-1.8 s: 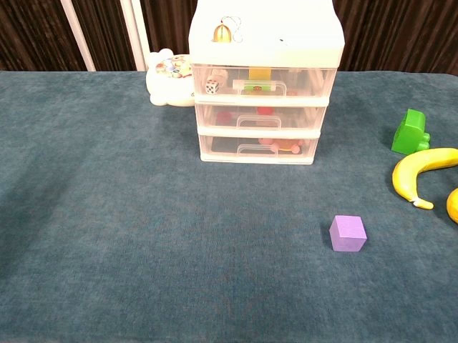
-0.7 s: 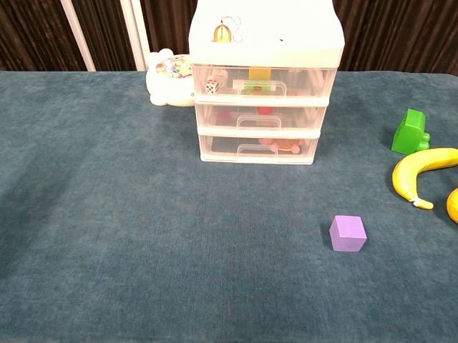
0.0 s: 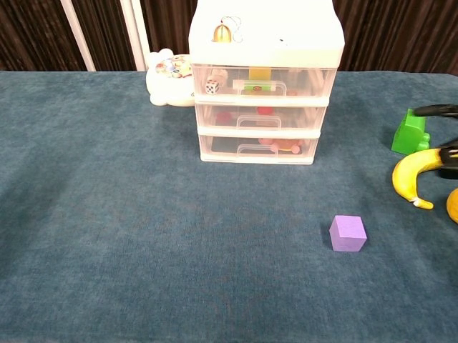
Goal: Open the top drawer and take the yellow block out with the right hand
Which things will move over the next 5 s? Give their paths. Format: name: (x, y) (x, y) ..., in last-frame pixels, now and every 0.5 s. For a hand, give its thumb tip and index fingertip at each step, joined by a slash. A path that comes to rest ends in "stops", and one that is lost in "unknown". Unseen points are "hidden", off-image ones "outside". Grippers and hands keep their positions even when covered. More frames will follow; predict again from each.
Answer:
right robot hand: (440, 154)/(415, 112) (344, 152)/(334, 106) (296, 134)/(291, 93) (272, 130)/(270, 93) (264, 128)/(264, 93) (257, 125)/(257, 93) (250, 122)/(249, 93) (245, 119)/(242, 91) (241, 118)/(241, 91) stops

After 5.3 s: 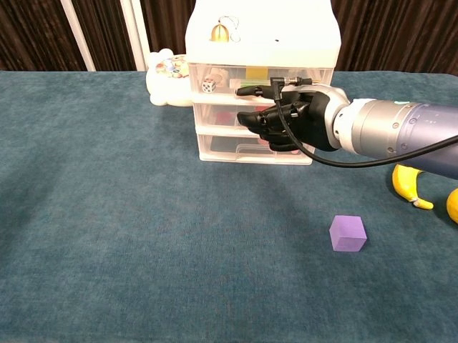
yellow block: (256, 75) (256, 75) (253, 76) (251, 77) (250, 79) (249, 82) (247, 86) (246, 91) (245, 97) stops
clear plastic drawer: (259, 77) (258, 77) (256, 78) (255, 80) (254, 82) (254, 85) (253, 89) (252, 94) (251, 100) stops
right robot hand: (239, 116)/(238, 92) (237, 116)/(237, 92) (236, 115)/(232, 93) (236, 117)/(230, 96) (236, 123)/(229, 100) (237, 129)/(228, 105) (235, 135)/(226, 109) (236, 142)/(224, 115) (234, 151)/(218, 125) (235, 150)/(216, 123) (254, 131)/(233, 97)

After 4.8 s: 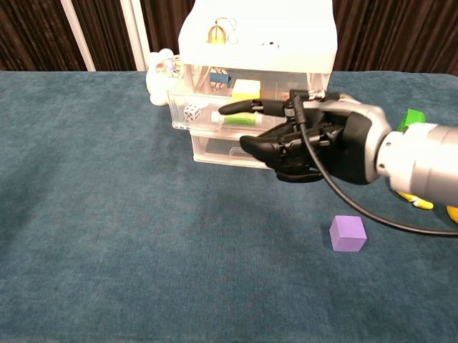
yellow block: (245, 98) (245, 98) (245, 98) (245, 99) (245, 99) (245, 99) (244, 99) (243, 105) (243, 110) stops
clear plastic drawer: (250, 101) (250, 101) (250, 101) (250, 101) (250, 101) (250, 101) (250, 103) (249, 108) (248, 113) stops
right robot hand: (242, 141)/(220, 111) (268, 120)/(247, 82) (287, 132)/(265, 93) (282, 142)/(261, 108) (268, 136)/(250, 108) (255, 133)/(237, 106) (252, 135)/(233, 110) (253, 139)/(232, 115) (254, 141)/(230, 119) (268, 117)/(247, 83) (290, 105)/(250, 48)

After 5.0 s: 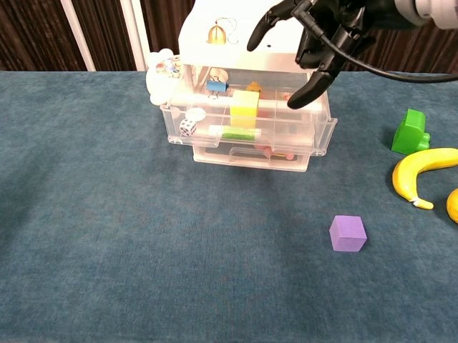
yellow block: (244, 109) (244, 109) (244, 109) (244, 109) (244, 109) (244, 109) (244, 109) (244, 109) (245, 109) (250, 109) (249, 98)
right robot hand: (290, 105)/(250, 48) (277, 109)/(226, 52) (268, 102)/(210, 46) (270, 101)/(207, 49) (270, 111)/(209, 71) (273, 115)/(216, 84) (275, 117)/(226, 94) (273, 117)/(229, 98) (271, 117)/(231, 100) (266, 116)/(236, 101) (266, 107)/(235, 86)

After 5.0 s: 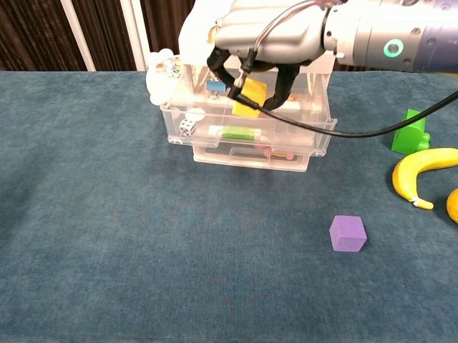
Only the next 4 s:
yellow block: (249, 98) (273, 36) (378, 2) (429, 89) (413, 163) (396, 190) (391, 195) (382, 196) (382, 196)
right robot hand: (266, 107)/(235, 86) (289, 46)/(266, 16) (401, 1)/(369, 0) (450, 95)/(418, 73) (432, 172)/(402, 149) (413, 199)/(388, 180) (411, 203)/(380, 181) (417, 201)/(362, 167) outside

